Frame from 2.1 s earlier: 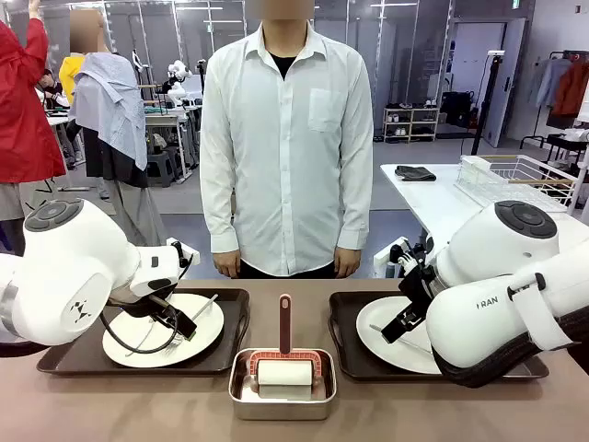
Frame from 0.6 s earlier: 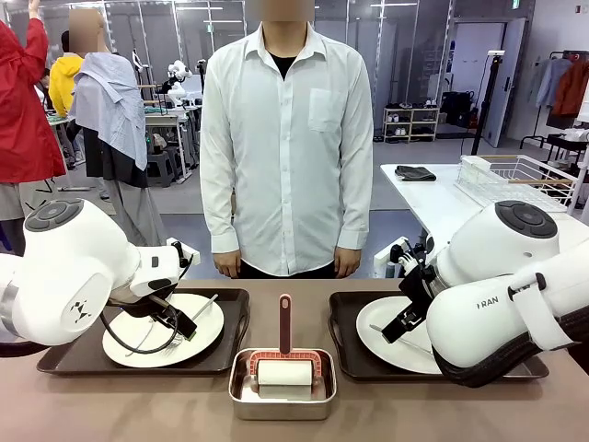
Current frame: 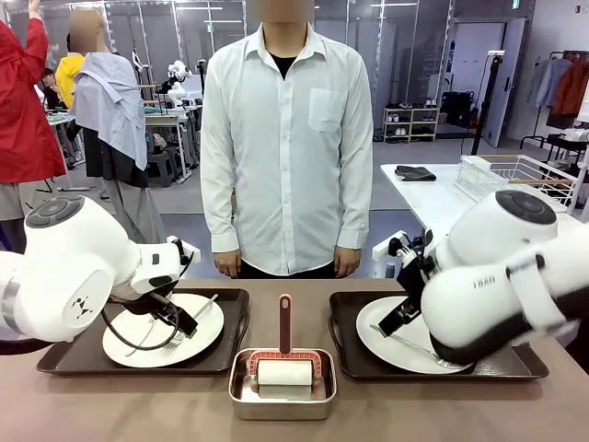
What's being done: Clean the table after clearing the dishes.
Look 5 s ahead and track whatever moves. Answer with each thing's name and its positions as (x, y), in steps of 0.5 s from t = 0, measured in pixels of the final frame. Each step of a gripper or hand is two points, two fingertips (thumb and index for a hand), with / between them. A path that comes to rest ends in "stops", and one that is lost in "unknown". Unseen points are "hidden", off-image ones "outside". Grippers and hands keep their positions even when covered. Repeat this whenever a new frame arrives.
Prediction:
dark brown tray: (150, 331) (150, 331) (150, 331) (150, 331) (150, 331) (150, 331) (150, 331) (150, 331) (150, 331) (150, 331) (174, 314)
white plate: (163, 330) (163, 330) (163, 330) (163, 330) (163, 330) (163, 330) (163, 330) (163, 330) (163, 330) (163, 330) (186, 311)
silver knife: (151, 323) (151, 323) (151, 323) (151, 323) (151, 323) (151, 323) (151, 323) (151, 323) (151, 323) (151, 323) (172, 306)
silver fork: (189, 324) (189, 324) (189, 324) (189, 324) (189, 324) (189, 324) (189, 324) (189, 324) (189, 324) (189, 324) (210, 304)
hand on the left: (238, 271)/(234, 278) (239, 270)/(235, 278) (239, 270)/(235, 278) (240, 269)/(236, 277) (241, 270)/(237, 278) (240, 273)/(235, 280) (239, 279)/(233, 287) (248, 279)/(242, 290) (209, 276)/(202, 284) (106, 263)/(92, 270) (113, 273)/(99, 283)
hand on the right: (336, 269)/(339, 278) (336, 269)/(339, 277) (336, 268)/(339, 277) (336, 268)/(339, 277) (336, 268)/(338, 277) (335, 266)/(337, 275) (331, 254)/(333, 262) (329, 248)/(332, 256) (313, 268)/(312, 282) (248, 294)/(255, 313) (262, 283)/(270, 295)
robot's left gripper: (193, 335)/(163, 316) (190, 298)/(164, 287) (107, 236)/(98, 253) outside outside outside stops
robot's right gripper: (412, 312)/(383, 331) (433, 272)/(404, 277) (501, 264)/(480, 240) outside outside outside stops

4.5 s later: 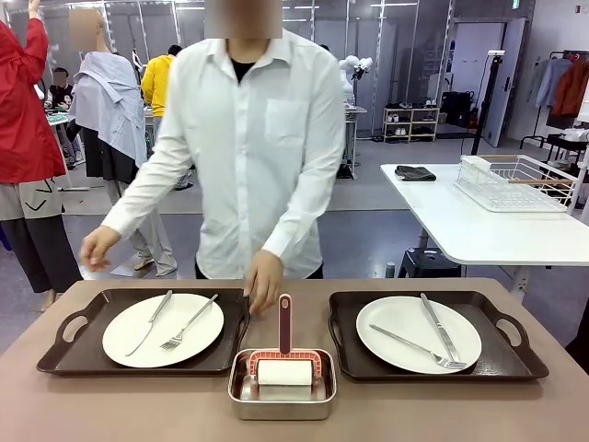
dark brown tray: (150, 331) (174, 314) (221, 289) (350, 241) (419, 213) (435, 203) (440, 198) stops
white plate: (163, 330) (186, 311) (230, 284) (351, 236) (413, 209) (427, 199) (434, 194) stops
silver knife: (151, 323) (172, 306) (214, 283) (342, 239) hidden hidden (434, 194) (435, 194) (434, 188) (429, 171) (425, 155)
silver fork: (189, 324) (210, 304) (249, 277) (356, 230) hidden hidden (433, 189) stops
dark grey cloth: (415, 173) (415, 173) (415, 173) (415, 173) (415, 173) (415, 173) (415, 173) (415, 173) (416, 168) (420, 154) (423, 140)
hand on the left: (106, 263)/(92, 270) (113, 273)/(99, 283) (149, 273)/(135, 288) (313, 241)/(308, 259) (422, 225)/(418, 238) (452, 216)/(445, 227) (455, 206)/(451, 216) (454, 197)/(450, 207) (450, 187)/(447, 197) (447, 175)/(446, 184) (443, 164)/(445, 170)
hand on the right: (248, 294)/(255, 313) (262, 283)/(270, 295) (290, 262)/(299, 269) (362, 213)/(372, 218) outside outside outside outside outside outside outside
robot's left gripper: outside outside outside outside (60, 194)/(40, 214) (192, 213)/(170, 212) (232, 271)/(214, 261) (231, 271)/(213, 261) (248, 286)/(240, 270) (272, 288)/(274, 272) (284, 291)/(286, 277)

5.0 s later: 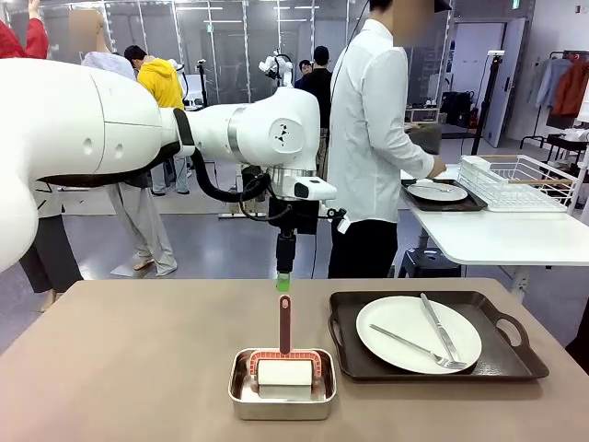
pink lint roller: (285, 355) (285, 355) (285, 355) (285, 355) (286, 354) (278, 329) (229, 279) (176, 278) (165, 285) (172, 293) (186, 309)
silver knife: (425, 155) (429, 150) (433, 145) (448, 143) (481, 159) (479, 172) stops
silver fork: (433, 189) (433, 189) (433, 189) (433, 189) (433, 189) (433, 189) (433, 185) (433, 157) (434, 139) (449, 144) (474, 154)
dark grey cloth: (423, 140) (425, 133) (427, 125) (429, 120) hidden hidden hidden (436, 141) (440, 141) hidden hidden
hand on the left: (443, 164)/(445, 170) (446, 157)/(448, 163) (449, 150)/(452, 156) (460, 142)/(464, 148) (488, 143)/(488, 151) (463, 169)/(465, 174) (430, 185)/(436, 186) (433, 155)/(435, 161) (433, 136)/(435, 142) (450, 136)/(451, 142) (475, 140)/(475, 150)
robot's left gripper: (284, 291)/(286, 277) (286, 310)/(288, 298) (288, 336)/(288, 322) (285, 335)/(285, 330) (287, 334)/(287, 330) (285, 323)/(285, 321) (225, 249)/(221, 248) (153, 263)/(145, 266) (155, 269)/(147, 272) (170, 271)/(162, 274) (178, 293)/(172, 298)

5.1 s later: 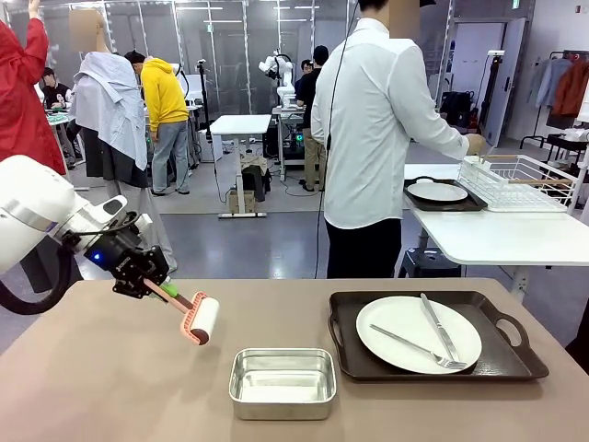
pink lint roller: (189, 312) (186, 321) (183, 330) (153, 333) (106, 332) (66, 331) (34, 320) (24, 306) (27, 310) (45, 299) (112, 292)
white plate: (437, 192) (433, 187) (429, 182) (430, 178) (434, 174) (437, 169) (445, 166) (454, 163) (485, 150) (535, 149) (539, 165)
silver fork: (479, 157) (479, 162) (479, 167) stops
dark grey cloth: hidden hidden hidden hidden (440, 158) (446, 154) (445, 152) (444, 149) (440, 151) (426, 163) hidden
hand on the left: (480, 141)/(480, 151) (468, 159)/(470, 168) (456, 176)/(459, 186) (446, 174)/(448, 184) (439, 161)/(439, 171) (438, 156)/(440, 167) (442, 153)/(446, 164) (449, 150)/(456, 161) (482, 140)/(485, 150) (537, 139)/(536, 149) (532, 160)/(532, 170)
robot's left gripper: (177, 296)/(171, 301) (177, 310)/(172, 316) (173, 320)/(168, 325) (148, 319)/(143, 325) (92, 318)/(87, 323) (54, 316)/(47, 320) (19, 310)/(11, 313) outside (9, 294)/(2, 298) (11, 291)/(4, 294) (113, 259)/(108, 256)

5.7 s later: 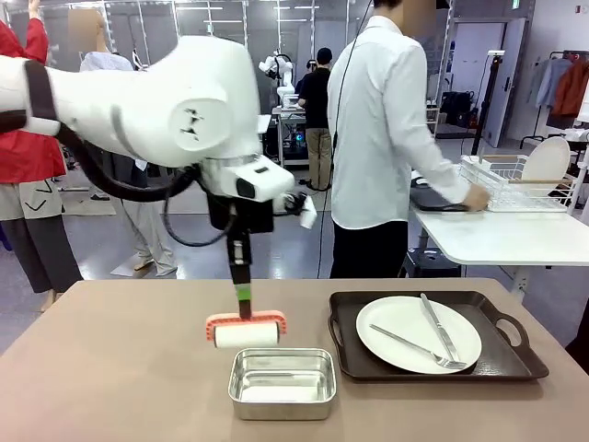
pink lint roller: (245, 312) (277, 325) (279, 336) (280, 344) (281, 353) stops
hand on the left: (482, 200)/(481, 210) (387, 230)/(376, 236) (399, 227)/(389, 232) (391, 228)/(381, 233) (383, 229)/(374, 235) (325, 235)/(318, 241) (267, 241)/(262, 248) (233, 248)/(229, 255) (235, 257)/(231, 264) (238, 266)/(233, 273) (237, 273)/(232, 280)
hand on the right: outside (406, 170)/(411, 175) outside outside outside outside outside (341, 250)/(343, 258) (341, 260)/(343, 267) (341, 269)/(344, 277) (338, 276)/(341, 283)
robot's left gripper: (244, 297)/(244, 290) (278, 310)/(279, 303) (281, 321)/(281, 315) (280, 320)/(281, 315) (282, 335)/(282, 329) (280, 337)/(281, 316) (282, 332)/(283, 312) (282, 329)/(283, 307) (282, 331)/(283, 309) (282, 316)/(282, 295) (259, 265)/(252, 251)

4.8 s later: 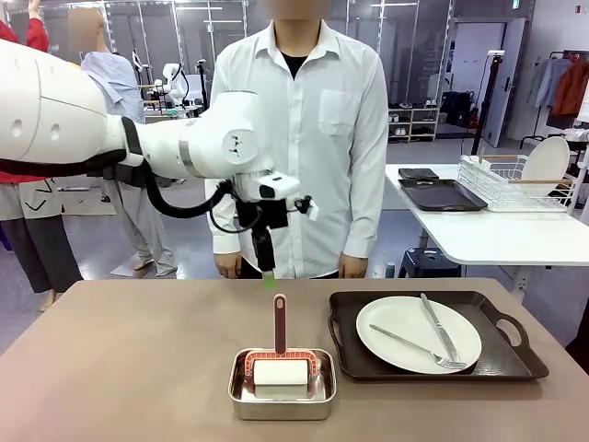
dark brown tray: (433, 336) (433, 336) (433, 336) (433, 336) (433, 336) (433, 336) (433, 336) (431, 334) (418, 314) (400, 258) (393, 219)
white plate: (419, 334) (419, 334) (419, 334) (419, 334) (419, 334) (419, 334) (419, 334) (417, 332) (408, 312) (396, 257) (394, 217)
silver knife: (440, 328) (440, 328) (440, 328) (440, 328) (440, 328) (440, 328) (440, 328) (438, 325) (425, 304) (402, 248) (396, 211)
silver fork: (421, 348) (421, 348) (421, 348) (421, 348) (421, 348) (421, 348) (421, 348) (419, 345) (411, 323) (400, 264) (398, 222)
hand on the left: (239, 271)/(235, 279) (233, 275)/(228, 283) (231, 276)/(226, 284) (231, 276)/(226, 284) (258, 274)/(255, 282) (286, 272)/(284, 281) (313, 277)/(310, 289) (335, 306)/(324, 323) (334, 291)/(326, 312) (349, 248)/(348, 276) (375, 214)/(380, 237)
hand on the right: (341, 275)/(344, 283) (333, 276)/(337, 284) (331, 275)/(335, 284) (331, 275)/(335, 284) (369, 272)/(377, 279) (407, 269)/(420, 274) (450, 274)/(467, 280) (500, 305)/(516, 315) (476, 285)/(489, 288) (415, 225)/(429, 230) (379, 192)/(390, 195)
robot's left gripper: (270, 287)/(266, 269) (227, 230)/(213, 230) (105, 213)/(95, 235) outside outside outside stops
robot's right gripper: outside outside outside outside outside outside outside outside outside outside outside/(587, 234)

